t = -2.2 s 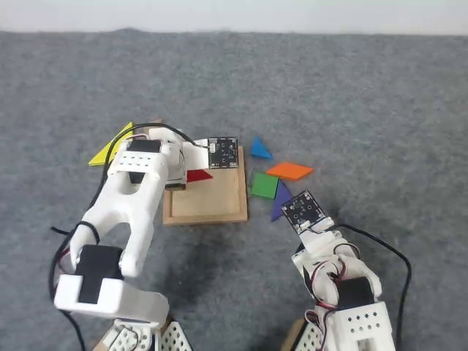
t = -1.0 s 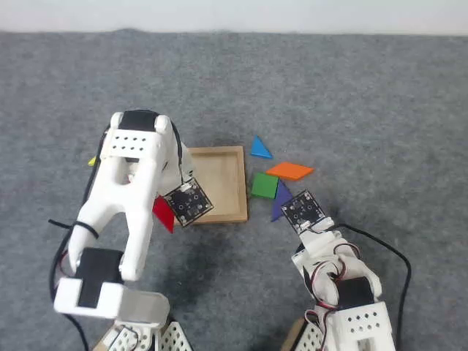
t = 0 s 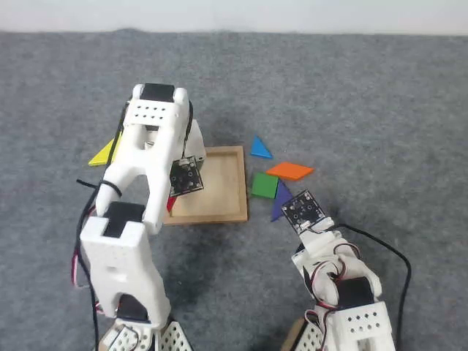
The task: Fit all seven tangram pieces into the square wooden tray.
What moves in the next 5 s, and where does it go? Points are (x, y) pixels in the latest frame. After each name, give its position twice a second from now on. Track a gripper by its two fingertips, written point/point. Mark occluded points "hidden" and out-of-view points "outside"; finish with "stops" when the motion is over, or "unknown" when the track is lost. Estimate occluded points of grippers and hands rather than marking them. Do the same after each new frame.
red triangle: (174, 184) (177, 183) (180, 182) (184, 181) (187, 183) stops
left gripper: (165, 183)/(184, 177) (167, 182)/(187, 177) (170, 181)/(190, 176) (173, 180)/(193, 176) (163, 179)/(194, 176) (156, 179)/(192, 175) (180, 182)/(190, 170) (187, 179)/(187, 168) (190, 180)/(185, 168) (176, 166)/(161, 166) (187, 165)/(165, 165)

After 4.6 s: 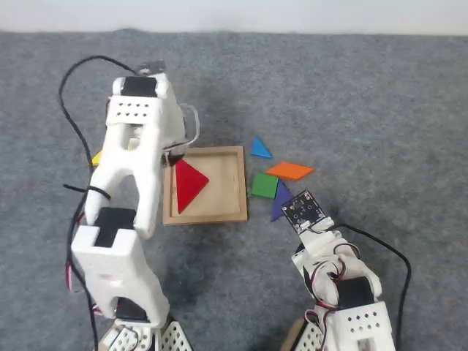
left gripper: (173, 162)/(155, 165) (191, 166)/(167, 165) (205, 172)/(178, 168) (203, 182)/(179, 173) (189, 189)/(170, 179) (196, 185)/(176, 178) (205, 179)/(184, 175) (190, 171)/(169, 167) (163, 159)/(143, 155) (135, 147)/(116, 144) (120, 134)/(102, 136)

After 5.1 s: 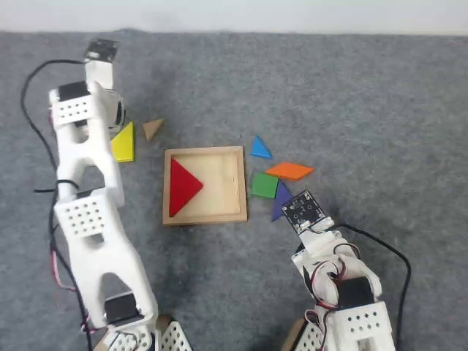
yellow triangle: (118, 148) (118, 148) (118, 159) (111, 184) (103, 201) (97, 208) (90, 214) stops
left gripper: (118, 132)/(101, 135) (128, 129)/(110, 135) (132, 139)/(115, 140) (124, 169)/(106, 169) (116, 192)/(98, 190) (107, 205)/(89, 202) (99, 217)/(81, 214) (102, 215)/(67, 216) (104, 213)/(64, 215) (107, 211)/(67, 215) (102, 211)/(67, 215)

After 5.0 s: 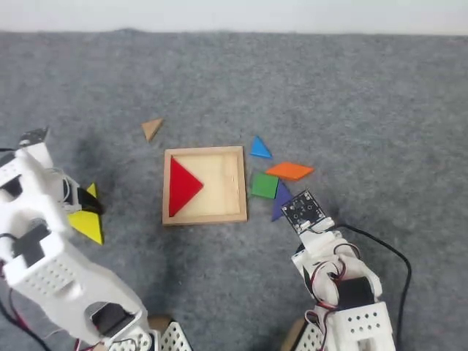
yellow triangle: (88, 216) (89, 216) (104, 220) (108, 220) (112, 200) hidden hidden hidden hidden hidden (205, 164)
left gripper: (102, 211)/(67, 215) (95, 213)/(69, 215) (104, 217)/(83, 218) (119, 218)/(97, 217) (127, 200)/(104, 199) (163, 186)/(150, 175) (200, 187)/(200, 167) (203, 180)/(202, 160) (200, 174)/(199, 155) (201, 177)/(195, 155) (193, 179)/(183, 157)

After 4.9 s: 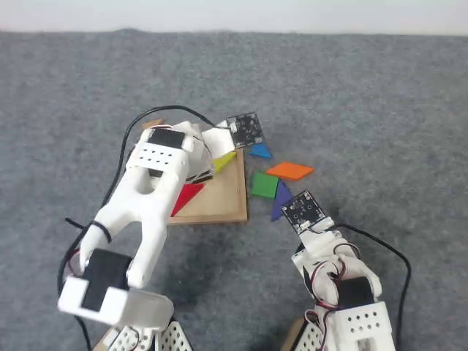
left gripper: (202, 180)/(192, 155) (159, 174)/(145, 164) (126, 197)/(114, 195) (125, 207)/(112, 204) (126, 210)/(114, 207) stops
right gripper: (301, 245)/(310, 239) (301, 245)/(310, 239) (301, 245)/(310, 239) (303, 222)/(313, 217) (282, 203)/(298, 197) (274, 199)/(293, 195) (272, 199)/(292, 197) (272, 200)/(292, 198) (274, 200)/(293, 198) (276, 200)/(294, 198) (278, 200)/(295, 198)

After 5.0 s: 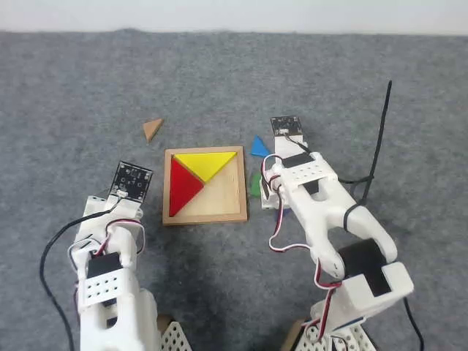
purple triangle: (286, 202) (287, 202) (289, 200) (290, 196) (290, 195) (290, 195) hidden hidden (235, 196) (235, 197) (231, 199)
right gripper: (278, 200)/(295, 198) (278, 195)/(295, 193) (279, 193)/(296, 190) (281, 197)/(297, 191) (282, 197)/(297, 190) (274, 197)/(290, 190) (253, 194)/(268, 188) (231, 192)/(246, 186) (226, 197)/(242, 191) (226, 199)/(242, 192) (222, 201)/(239, 194)

